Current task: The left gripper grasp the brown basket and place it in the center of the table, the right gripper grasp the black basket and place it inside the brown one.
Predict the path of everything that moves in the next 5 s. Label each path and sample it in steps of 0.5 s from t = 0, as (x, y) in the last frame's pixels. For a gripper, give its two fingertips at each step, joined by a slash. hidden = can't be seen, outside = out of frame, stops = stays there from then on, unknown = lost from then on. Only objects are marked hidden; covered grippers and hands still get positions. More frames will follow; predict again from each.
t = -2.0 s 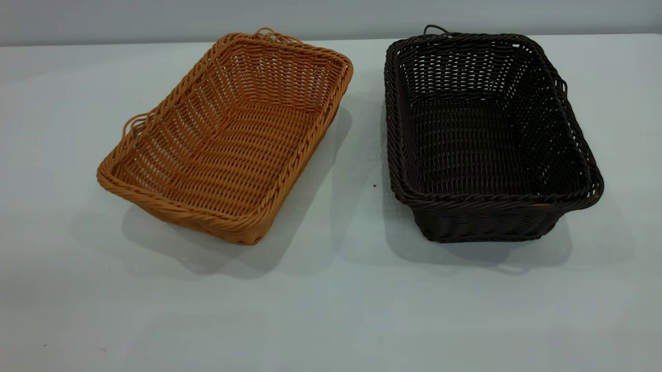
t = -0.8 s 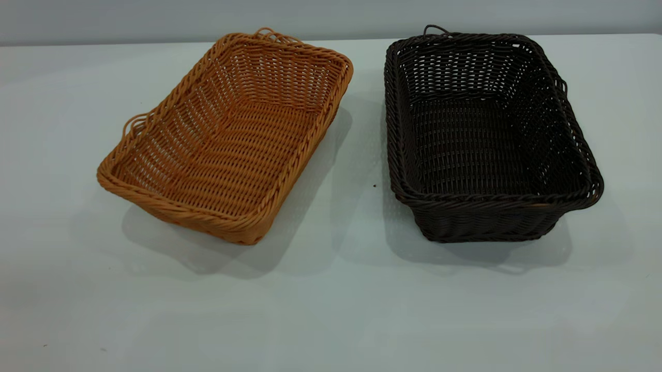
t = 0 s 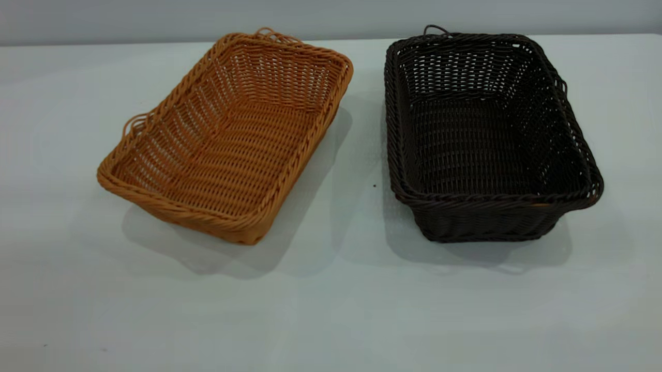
brown wicker basket: (232, 138) (232, 138) (232, 138) (232, 138) (232, 138) (232, 138) (232, 138) (234, 142) (243, 158) (253, 174) (275, 195)
black wicker basket: (486, 136) (486, 136) (486, 136) (486, 136) (486, 136) (486, 136) (486, 136) (490, 127) (509, 78) (529, 28) (526, 9)
robot's left gripper: outside outside outside outside outside (54, 29)/(99, 29) (157, 107)/(193, 110) (166, 139)/(192, 141) (176, 134)/(180, 135) (204, 131)/(206, 134) (278, 145)/(277, 149)
robot's right gripper: outside outside (489, 167)/(545, 190) (402, 166)/(435, 221) (433, 191)/(455, 240) (465, 209)/(486, 255) (459, 209)/(480, 256) (463, 218)/(476, 246) (470, 203)/(473, 210) (556, 75)/(560, 83) (588, 18)/(594, 26)

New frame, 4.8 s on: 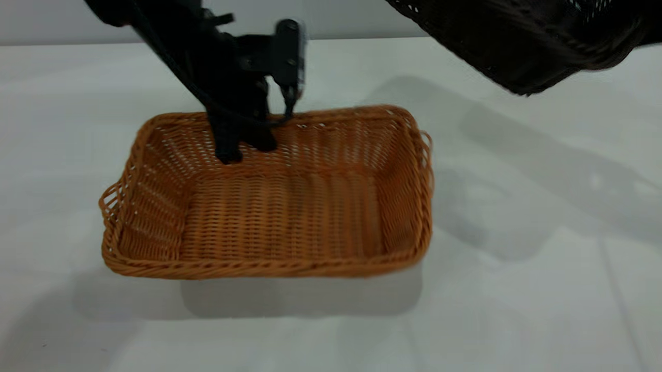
brown wicker basket: (271, 194) (281, 197) (292, 195) (296, 194) stops
black wicker basket: (522, 12) (532, 4) (533, 1) (467, 3) (321, 83) (292, 140) (299, 162) stops
robot's left gripper: (267, 141)/(266, 146) (282, 141)/(281, 149) (296, 73)/(298, 104) outside outside outside outside outside outside outside outside
robot's right gripper: (580, 45)/(585, 53) (590, 17)/(595, 25) (592, 8)/(597, 16) outside (434, 119)/(442, 121) (426, 173)/(433, 174) (415, 178)/(445, 181) (445, 27)/(492, 26) outside outside outside

